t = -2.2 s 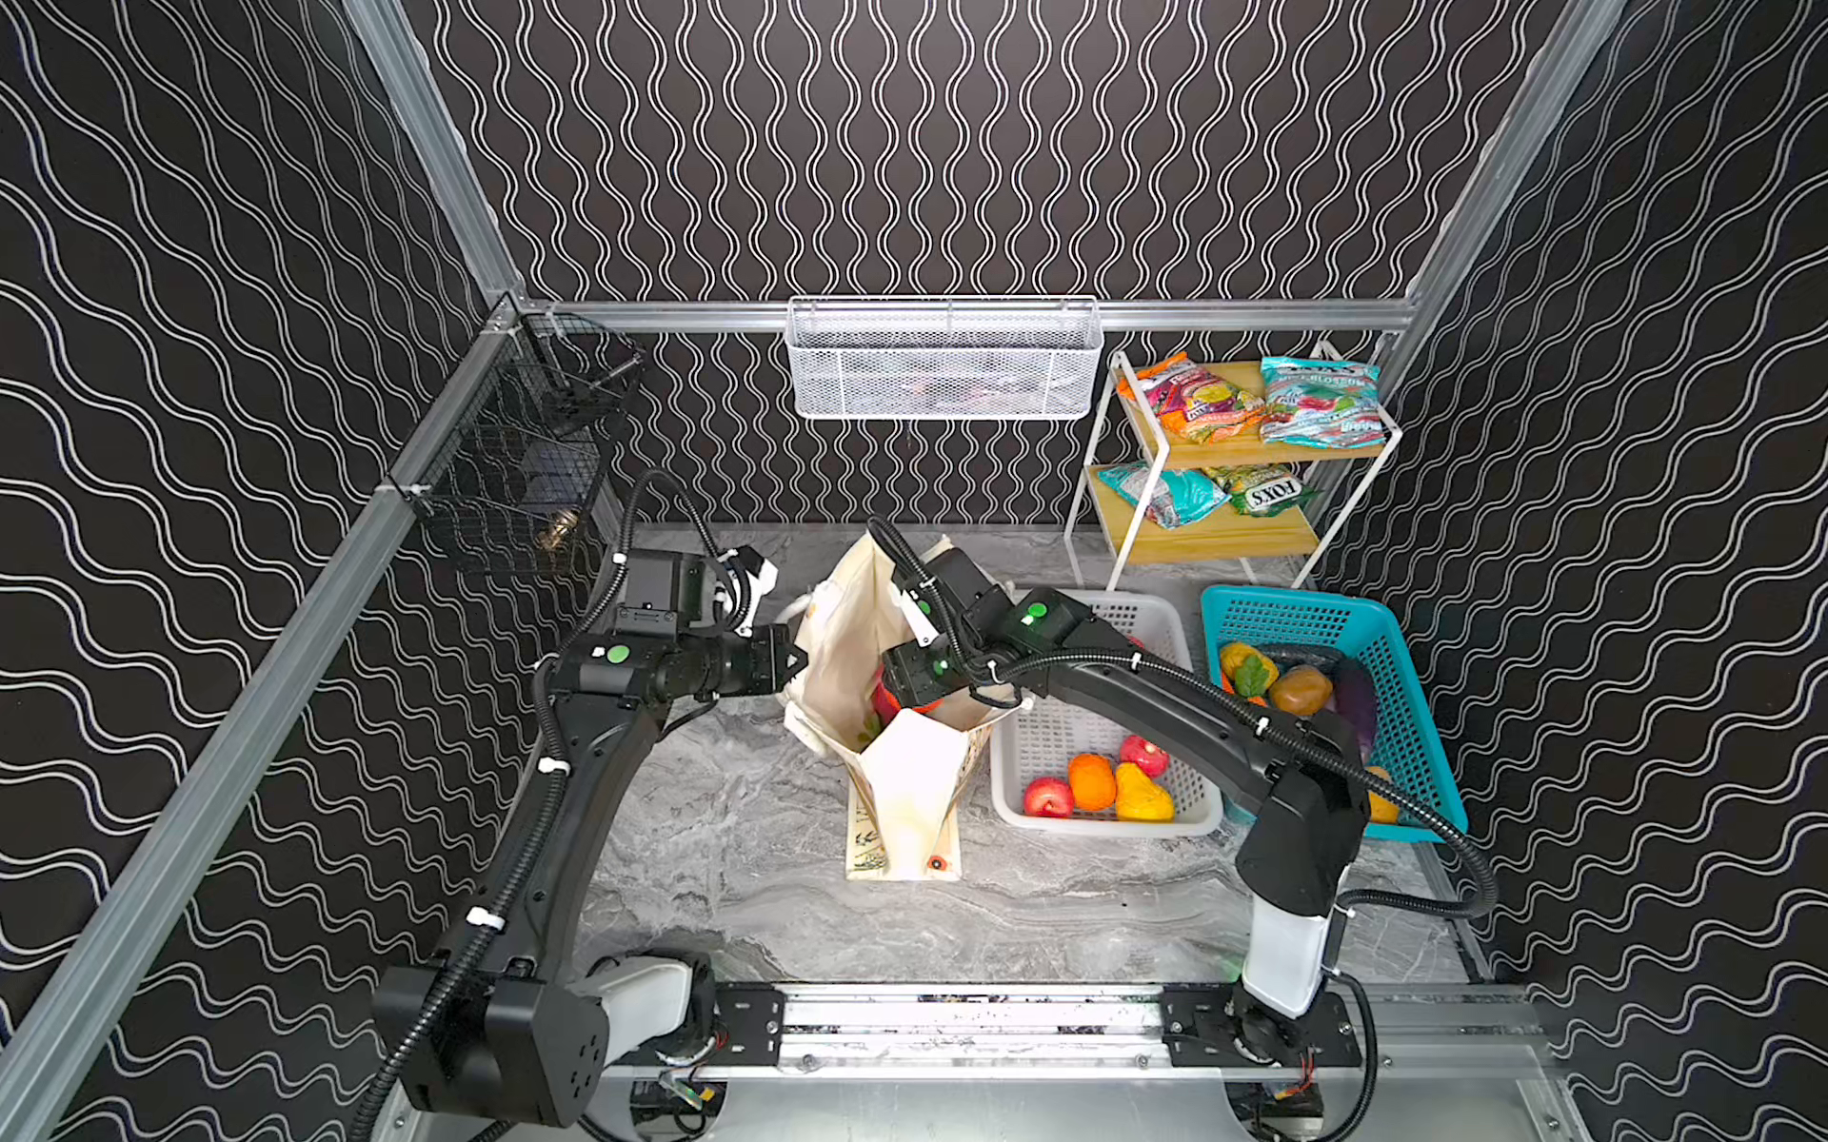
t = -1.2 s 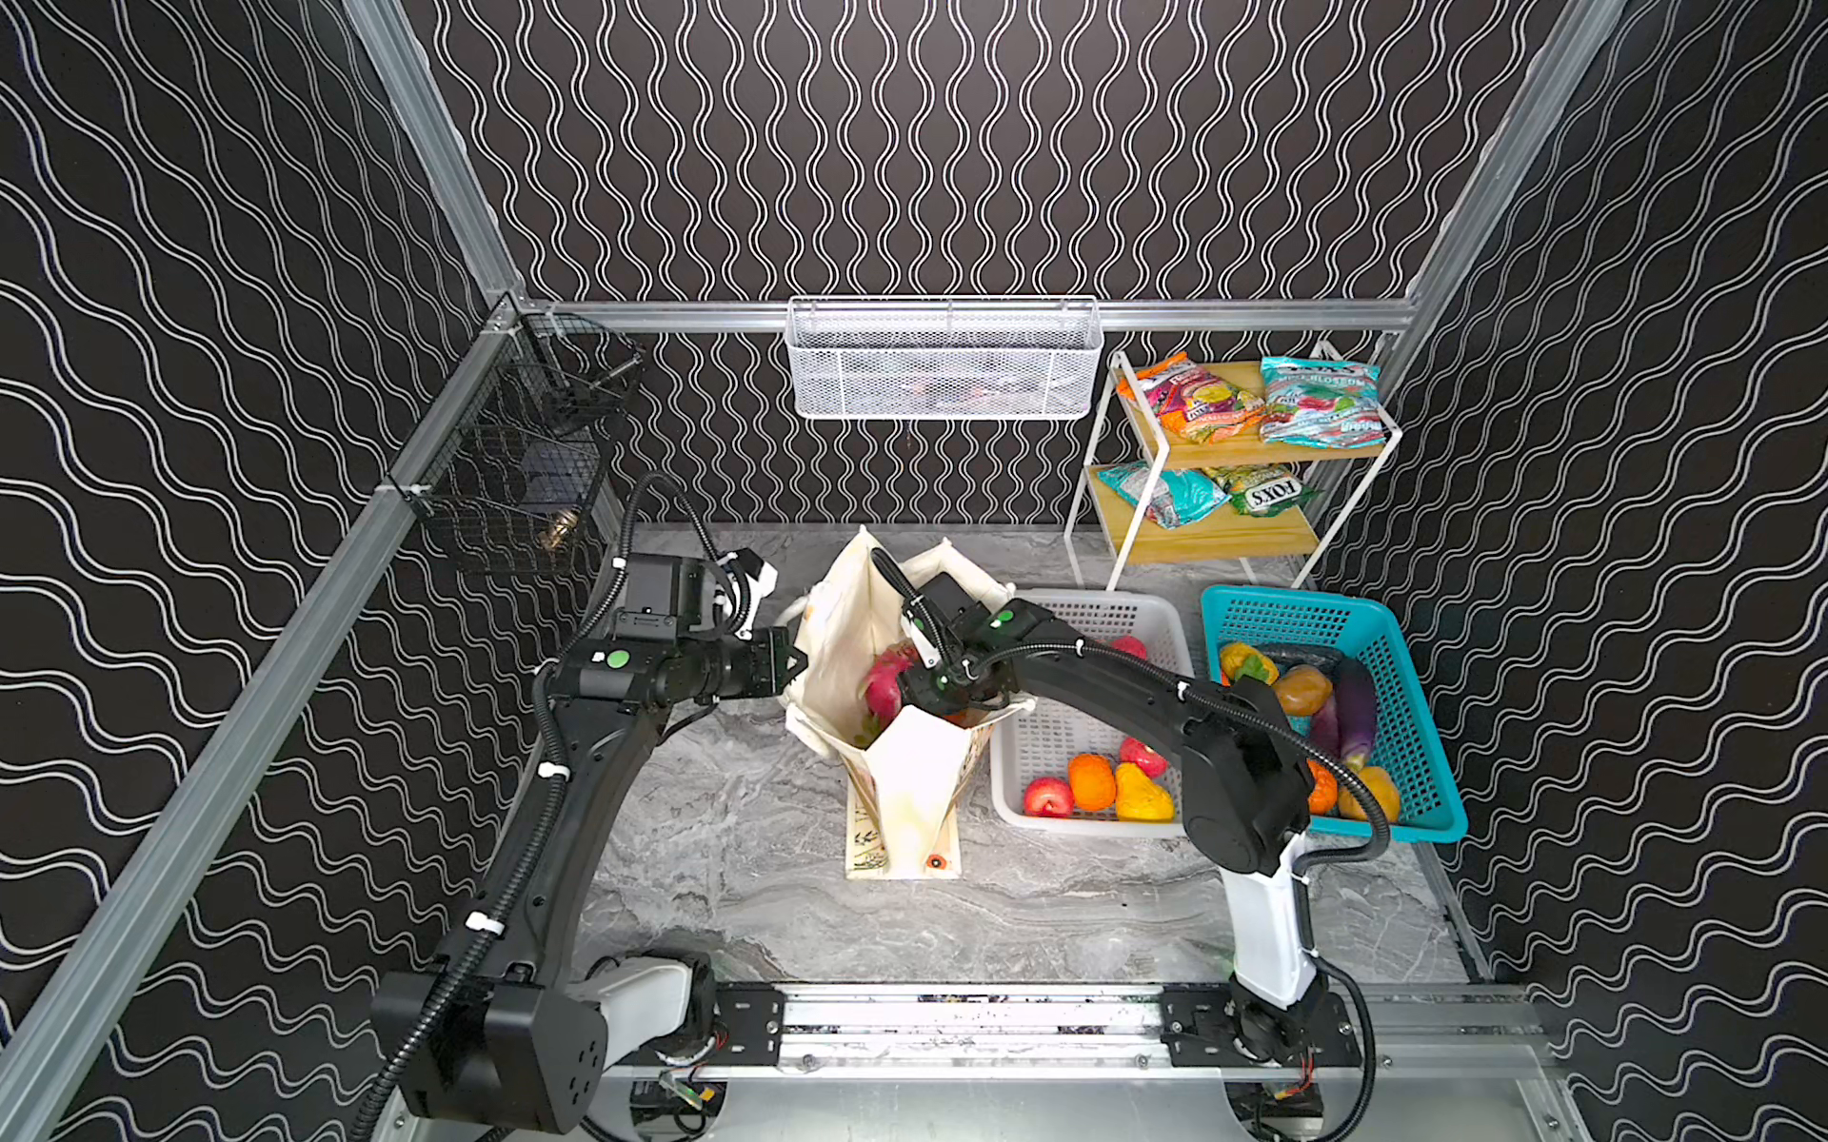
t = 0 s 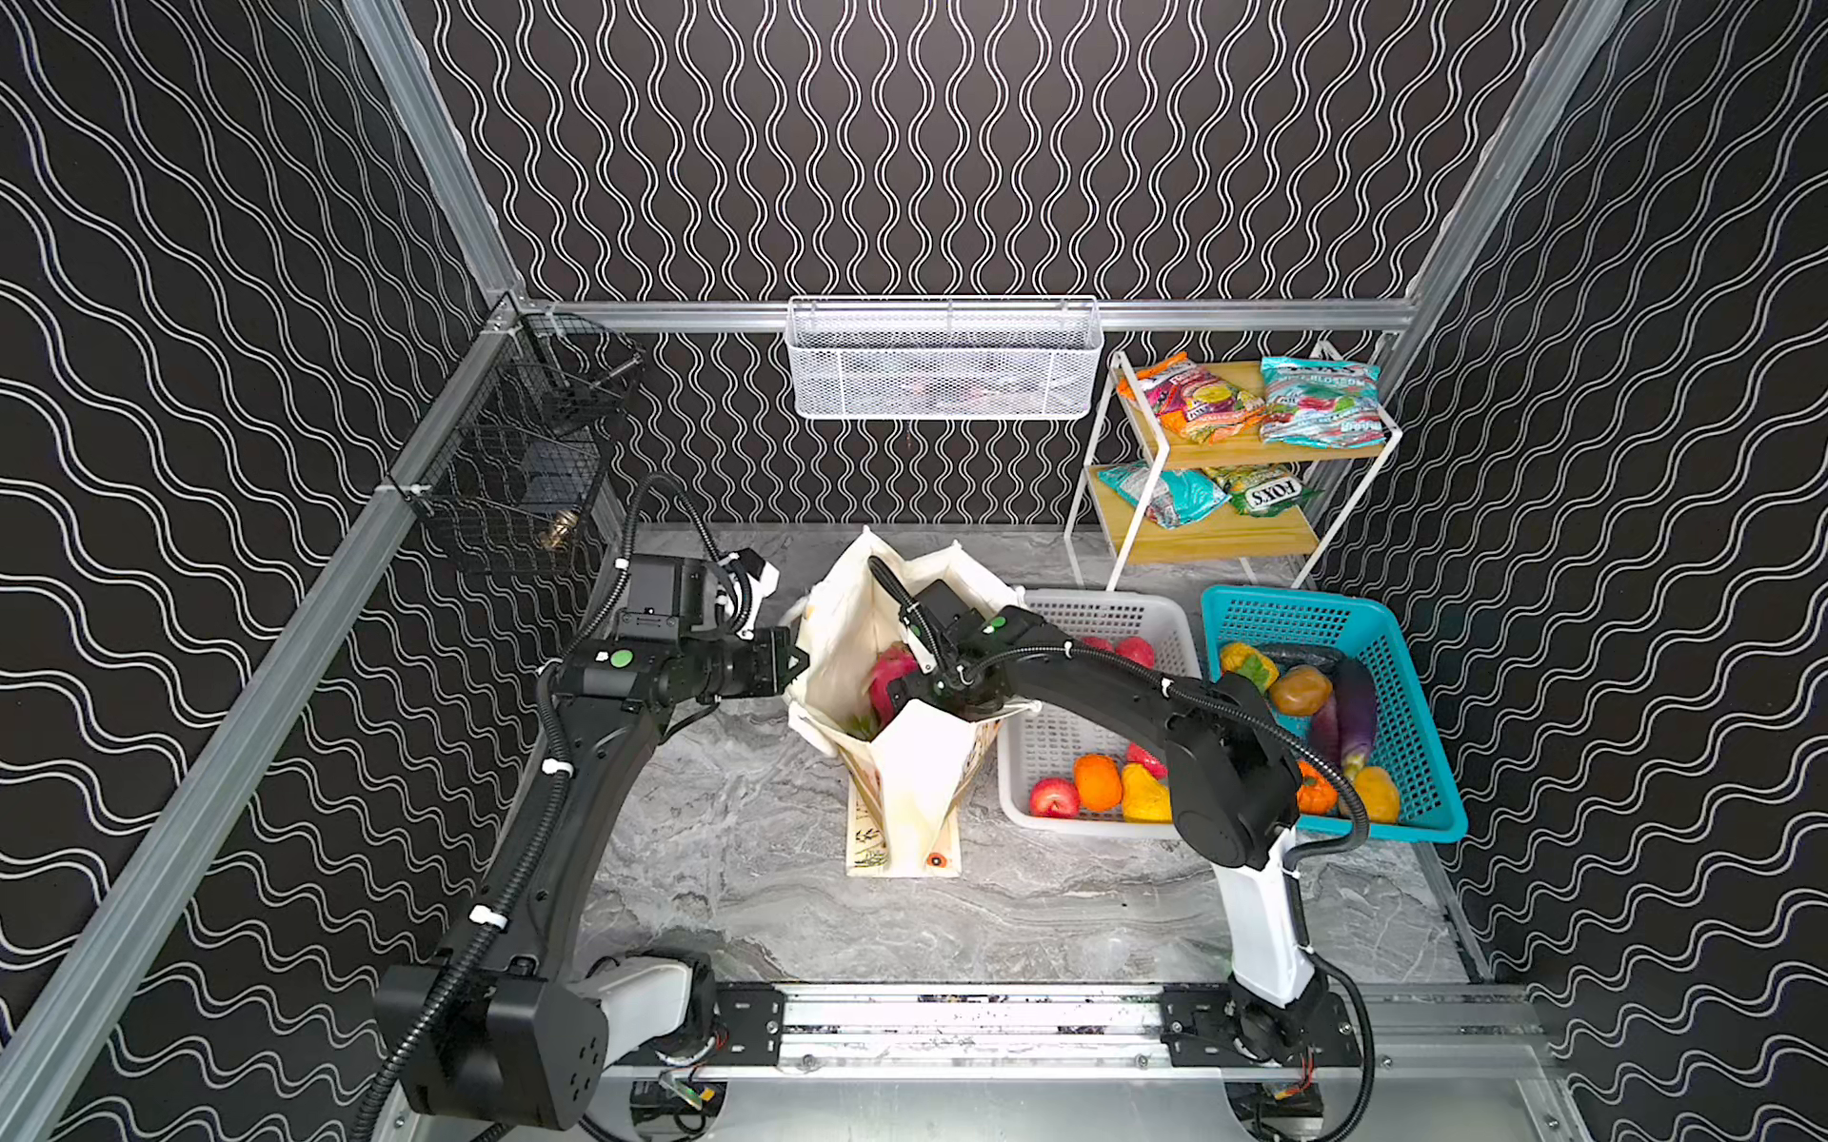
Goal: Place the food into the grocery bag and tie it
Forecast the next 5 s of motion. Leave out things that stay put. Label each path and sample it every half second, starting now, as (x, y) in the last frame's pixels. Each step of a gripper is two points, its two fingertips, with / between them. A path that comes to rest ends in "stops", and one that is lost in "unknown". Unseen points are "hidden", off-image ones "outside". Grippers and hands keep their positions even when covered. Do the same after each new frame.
robot's right gripper: (900, 716)/(953, 690) (896, 703)/(954, 675) (897, 656)/(959, 627) (913, 592)/(983, 565) (1107, 509)/(1197, 507) (1327, 609)/(1407, 649) (1327, 671)/(1395, 717) (1344, 700)/(1397, 741) (1331, 704)/(1379, 739) stops

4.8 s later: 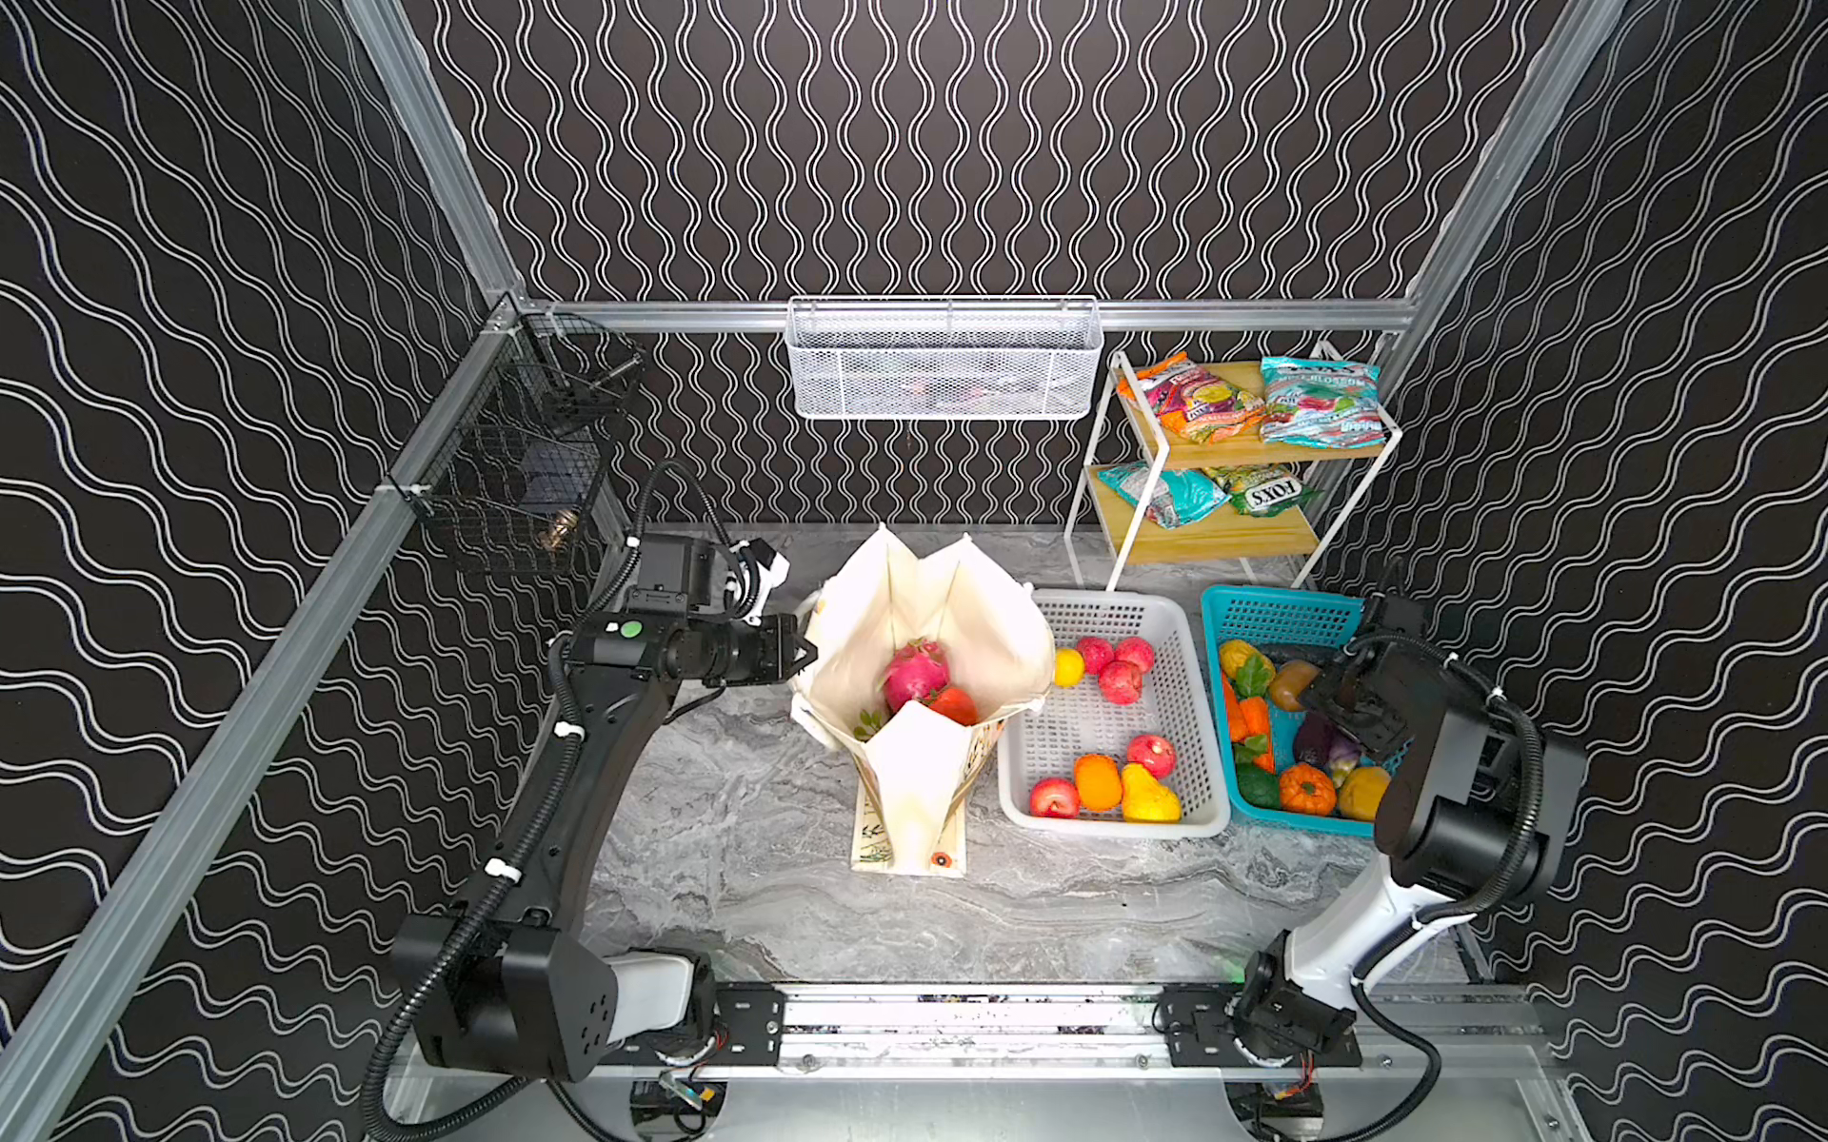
large dark purple eggplant: (1351, 711) (1351, 711) (1356, 711) (1354, 708) (1354, 708) (1354, 706) (1356, 703) (1350, 694) (1326, 656) (1299, 582) (1209, 527)
robot's right gripper: (1321, 712)/(1371, 747) (1330, 714)/(1379, 748) (1341, 719)/(1374, 742) (1334, 713)/(1379, 746) (1342, 704)/(1388, 737) (1336, 707)/(1379, 737) (1341, 706)/(1369, 725) (1353, 686)/(1379, 706) (1312, 654)/(1339, 673) (1299, 579)/(1329, 597) (1191, 543)/(1223, 552)

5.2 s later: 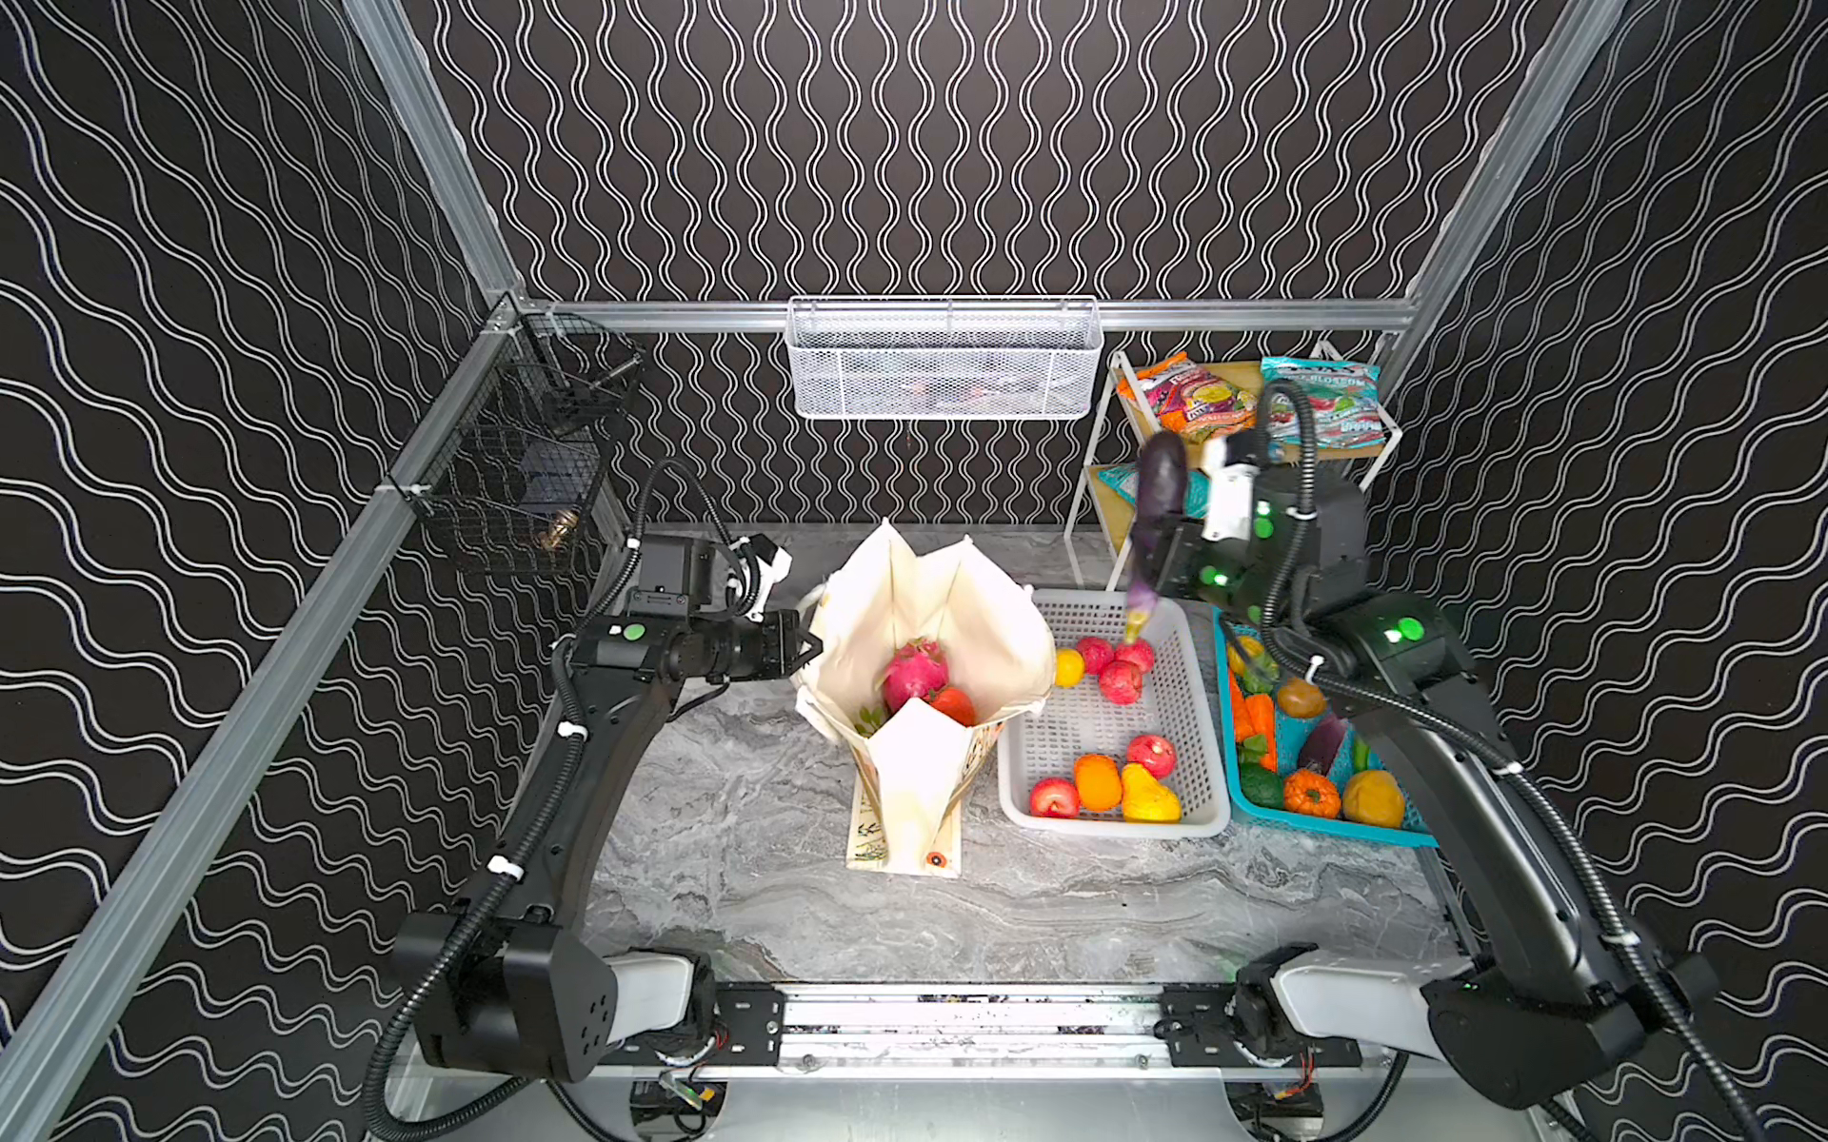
large dark purple eggplant: (1157, 511) (974, 534) (923, 577) (920, 634) (914, 647) (909, 656) (905, 660) (902, 663) (888, 674) stops
robot's right gripper: (1128, 531)/(1160, 533) (958, 556)/(985, 545) (917, 611)/(941, 597) (916, 662)/(939, 649) (908, 674)/(932, 664) (905, 680)/(930, 673) (902, 682)/(929, 675) (899, 680)/(941, 667) (887, 657)/(945, 636) (884, 621)/(951, 597) (905, 595)/(977, 569)

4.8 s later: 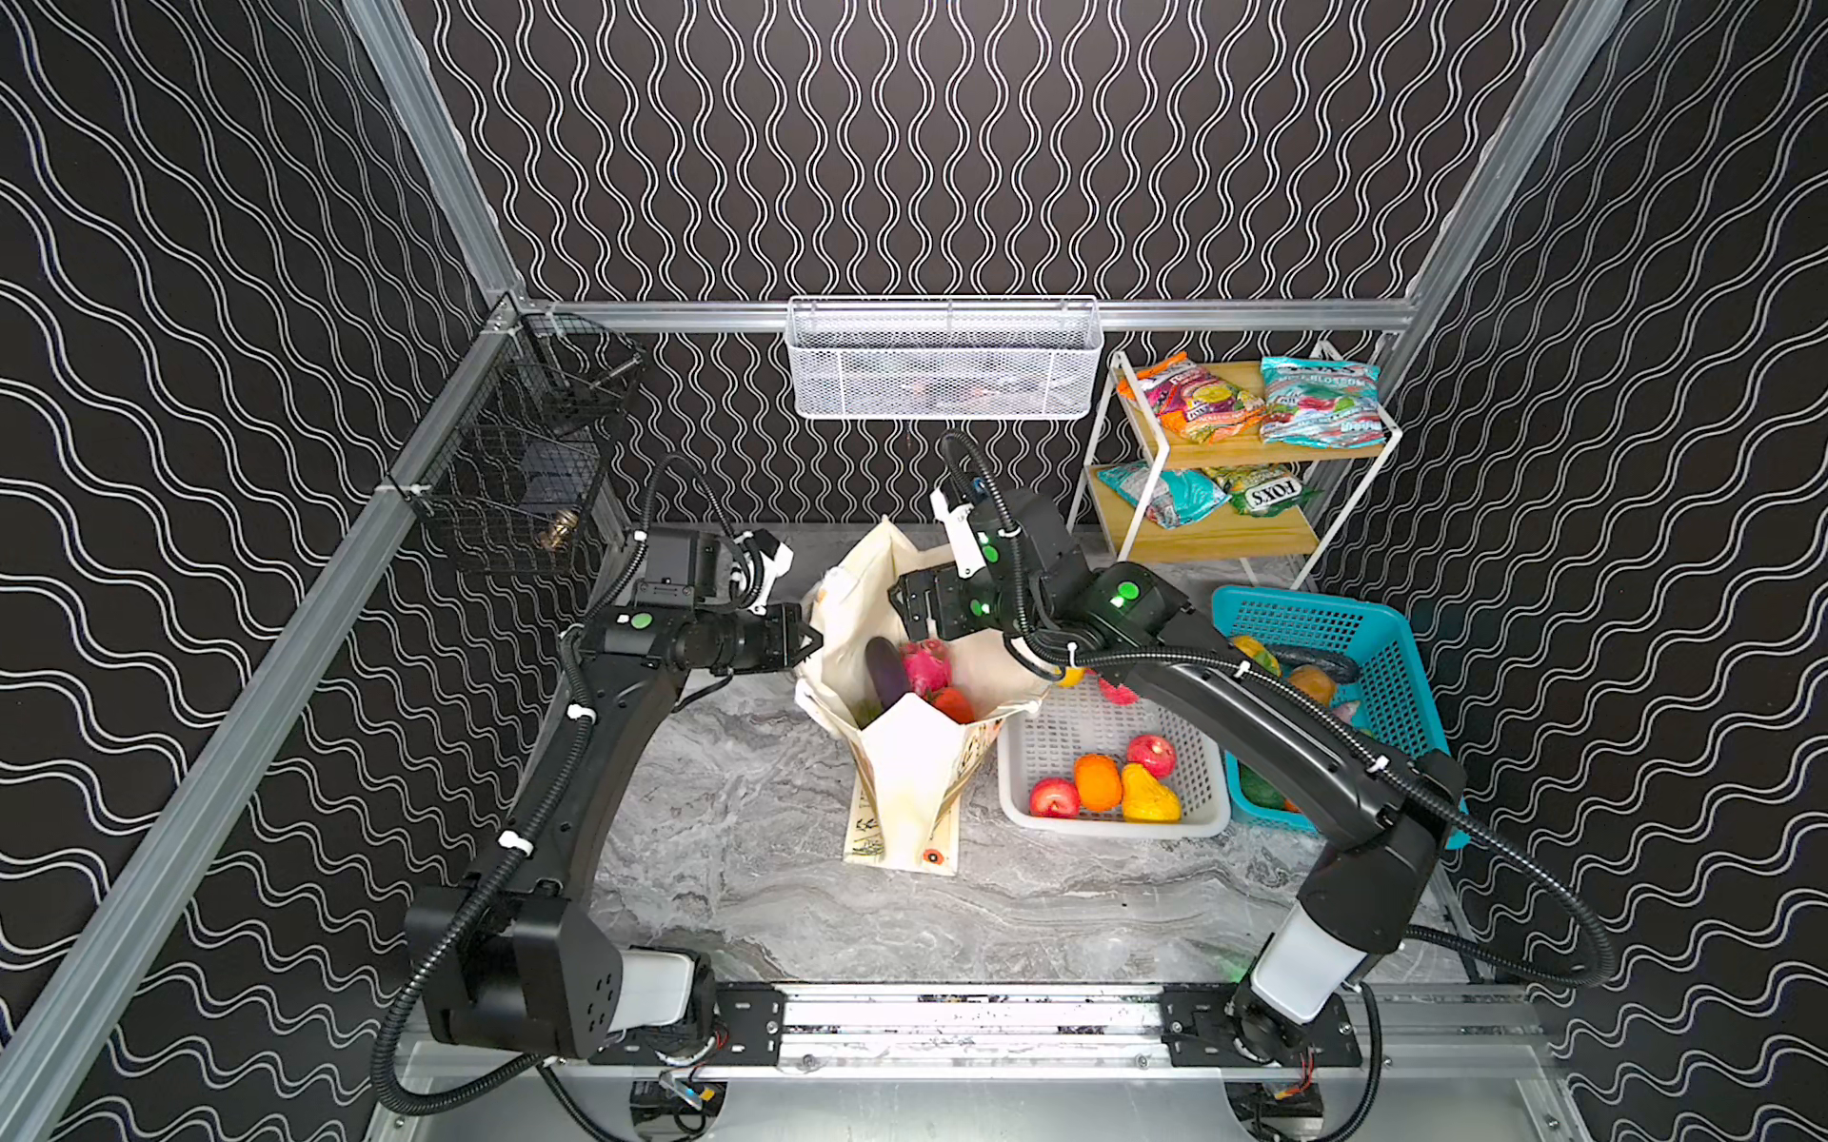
robot's right gripper: (891, 597)/(961, 571) (943, 596)/(1019, 572) (1041, 570)/(1124, 564) (1111, 530)/(1194, 543) (1234, 438)/(1304, 479) (1355, 415)/(1392, 468) (1379, 411)/(1398, 462) (1398, 414)/(1409, 451) (1377, 414)/(1383, 442) (1371, 408)/(1377, 441) (1383, 408)/(1392, 442)

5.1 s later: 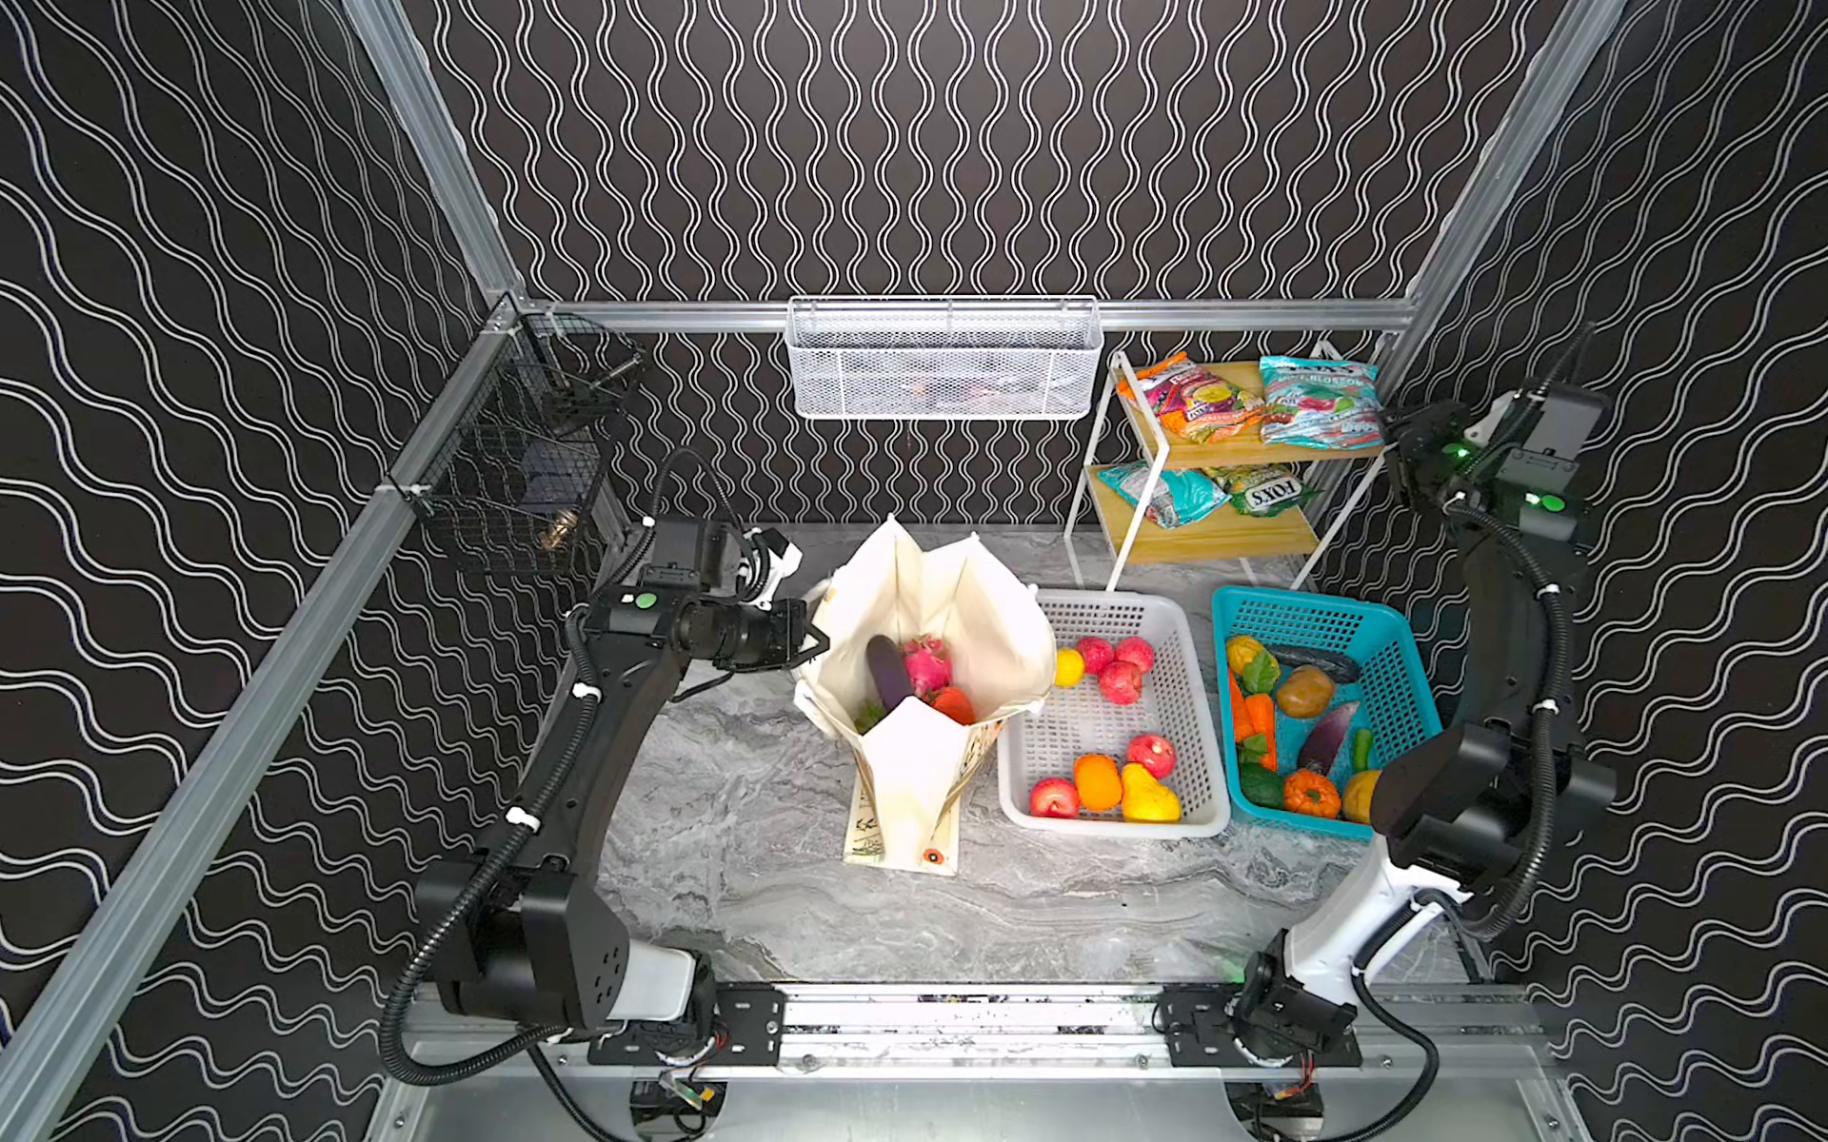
teal and red snack packet: (1322, 403) (1330, 400) (1342, 396) (1355, 393) (1368, 381) (1324, 384) (1187, 427) (1023, 504) (905, 573) (874, 619) (874, 654)
robot's right gripper: (1378, 413)/(1388, 447) (1364, 420)/(1370, 442) (1368, 420)/(1369, 424) (1405, 382)/(1405, 382) (1448, 324)/(1448, 324) (1410, 315)/(1410, 315) (1229, 365)/(1229, 365) (1036, 448)/(1037, 449) (908, 519)/(908, 519) (887, 573)/(887, 573) (882, 606)/(882, 606)

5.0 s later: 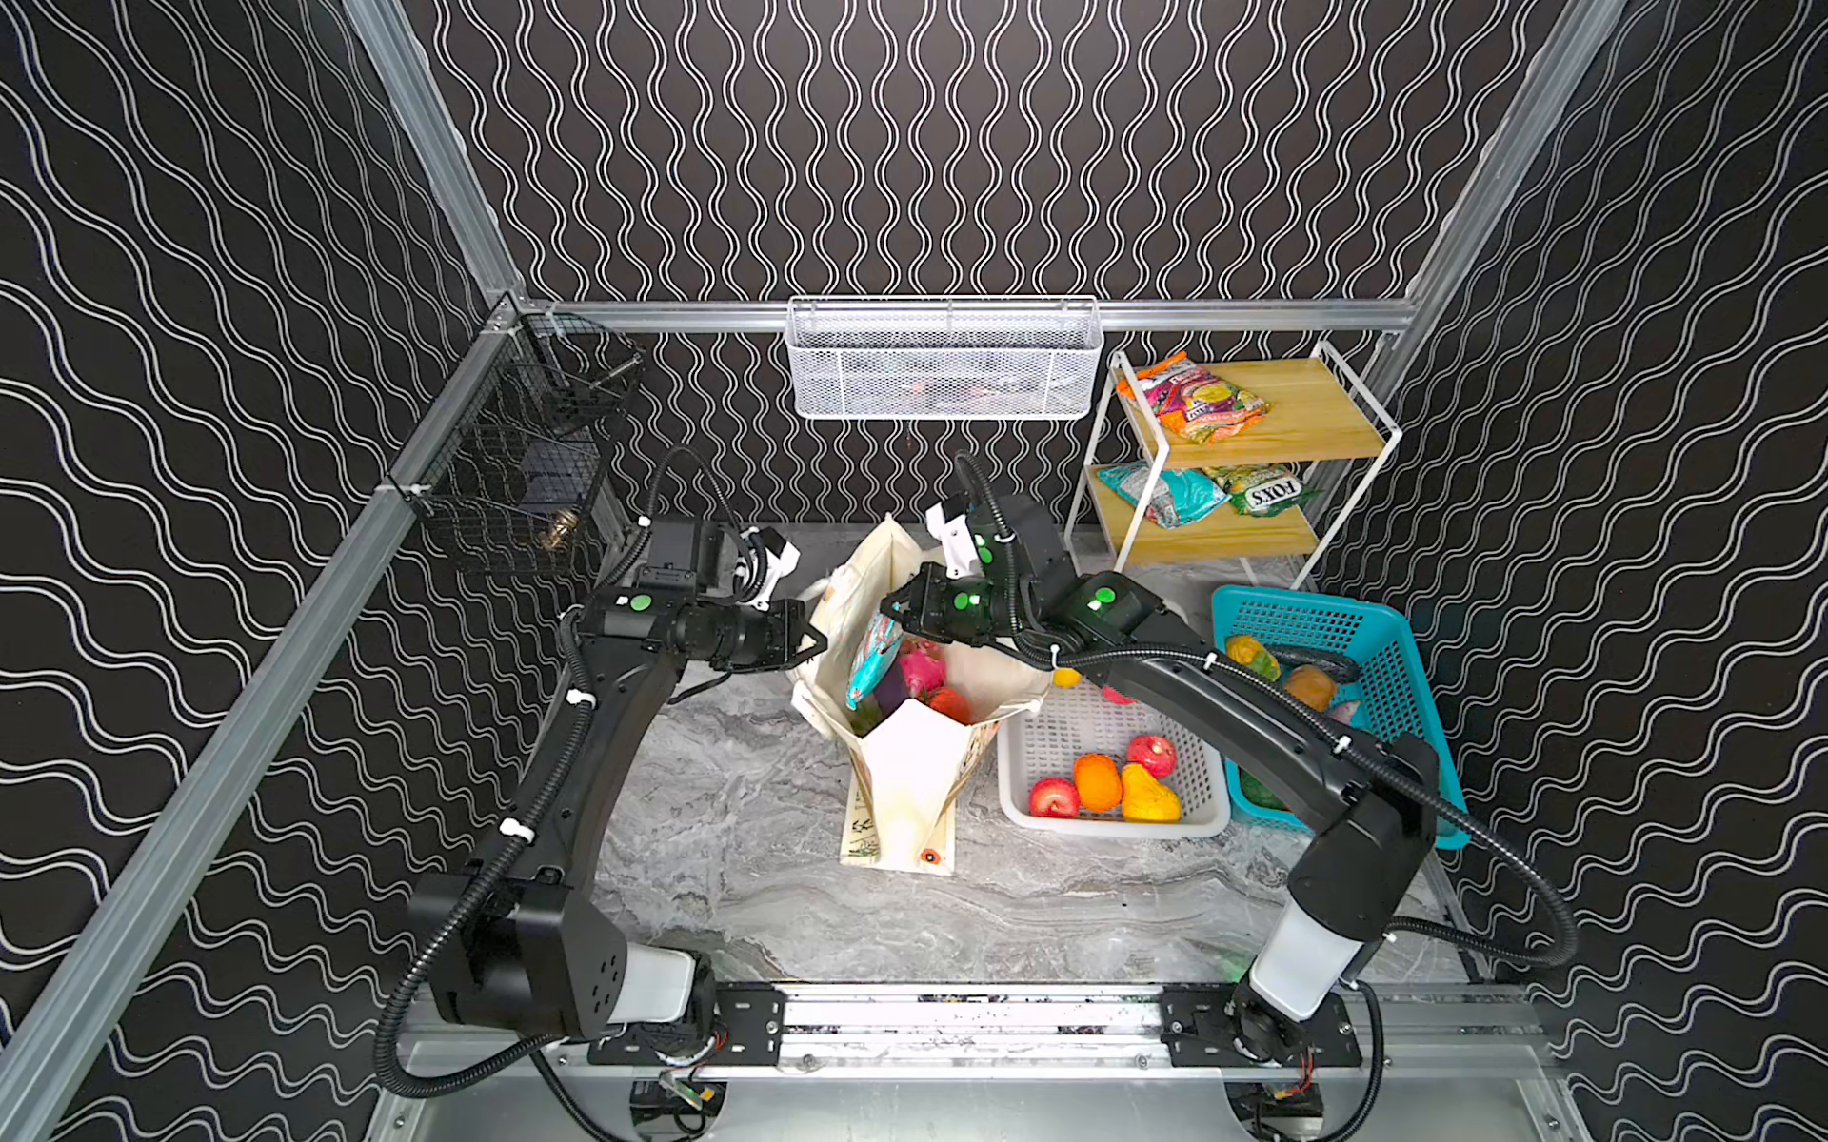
large dark purple eggplant: (888, 679) (891, 679) (910, 679) stops
robot's left gripper: (825, 643)/(826, 643) (825, 645)/(826, 645) (825, 644)/(826, 644) (824, 643)/(825, 643) (824, 642)/(824, 642) (823, 642)/(824, 642) (822, 640)/(824, 639) (811, 633)/(830, 629) (768, 614)/(825, 606) (681, 624)/(735, 607) (705, 699)/(750, 675)
robot's right gripper: (882, 606)/(882, 606) (868, 625)/(868, 625) (879, 638)/(879, 638) (919, 652)/(919, 652) (929, 656)/(929, 656) (932, 656)/(938, 656) (930, 639)/(945, 640) (935, 611)/(952, 611) (954, 592)/(975, 593) (988, 592)/(1011, 592) (1013, 622)/(1036, 621)

